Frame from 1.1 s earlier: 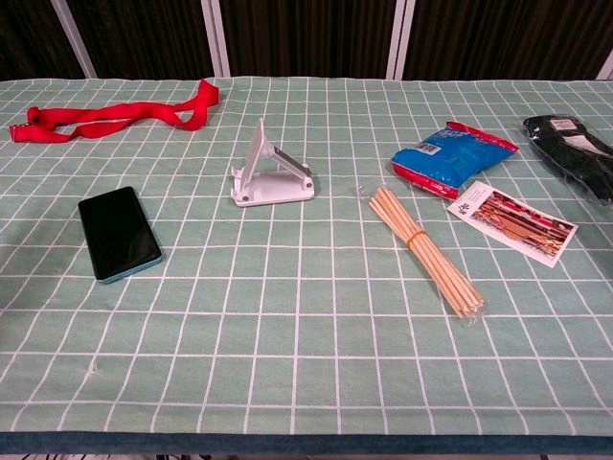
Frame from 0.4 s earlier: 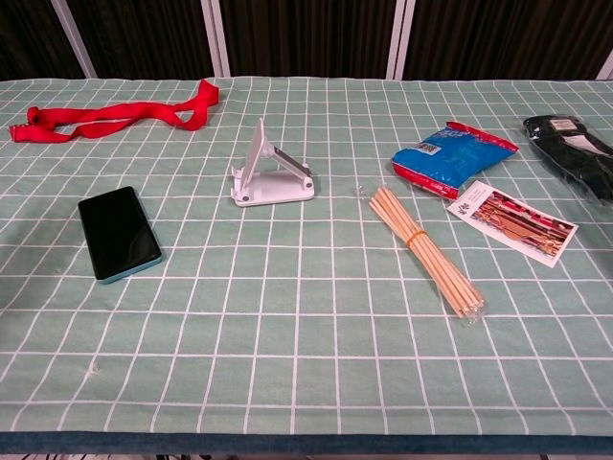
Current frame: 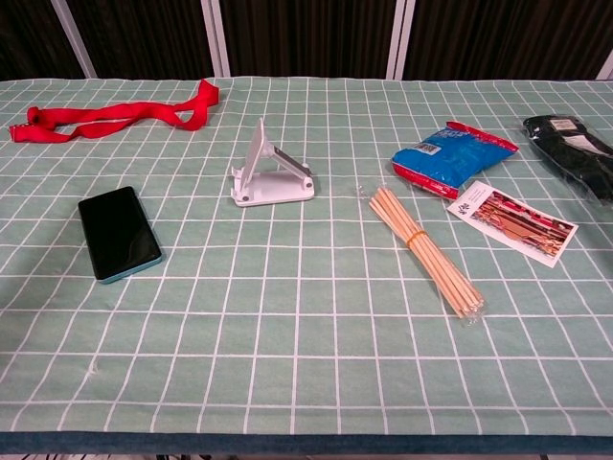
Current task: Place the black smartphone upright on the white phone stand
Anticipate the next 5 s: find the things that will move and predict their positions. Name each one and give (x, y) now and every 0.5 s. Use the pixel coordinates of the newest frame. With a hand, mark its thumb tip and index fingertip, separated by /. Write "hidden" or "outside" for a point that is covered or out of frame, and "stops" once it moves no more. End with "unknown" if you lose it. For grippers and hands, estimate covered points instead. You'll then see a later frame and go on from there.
black smartphone: (119, 234) (119, 234) (119, 234) (119, 234) (119, 234) (118, 235) (116, 236) (116, 227) (131, 182) (176, 132) (220, 112)
five-fingered robot hand: outside (5, 211)/(94, 121) (44, 236)/(132, 182) (52, 248)/(135, 197) (71, 257)/(152, 207) (82, 260)/(155, 218) (86, 259)/(149, 223) (87, 252)/(150, 214) (106, 208)/(161, 165) (163, 163)/(196, 111) (221, 134)/(230, 94)

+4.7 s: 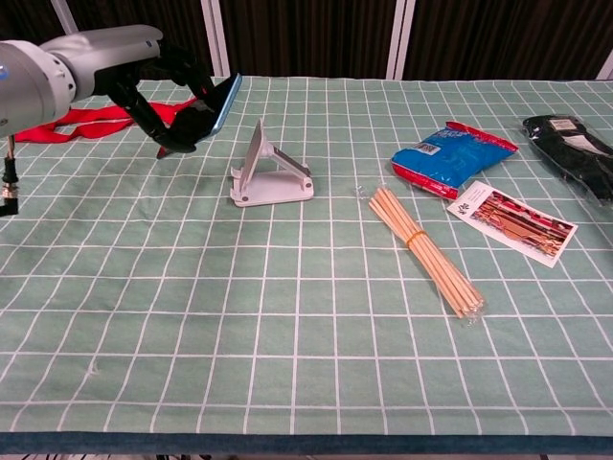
black smartphone: (200, 117) (233, 108) (242, 114) (248, 119) (248, 125) (249, 130) (250, 134) (250, 130) stops
five-fingered robot hand: (193, 149)/(216, 103) (240, 124)/(239, 88) (251, 124)/(247, 92) (256, 124)/(250, 96) (257, 128)/(251, 102) (257, 133)/(253, 108) (259, 137)/(255, 111) (249, 136)/(241, 105) (244, 141)/(231, 103) (216, 145)/(200, 85) (86, 153)/(88, 40)

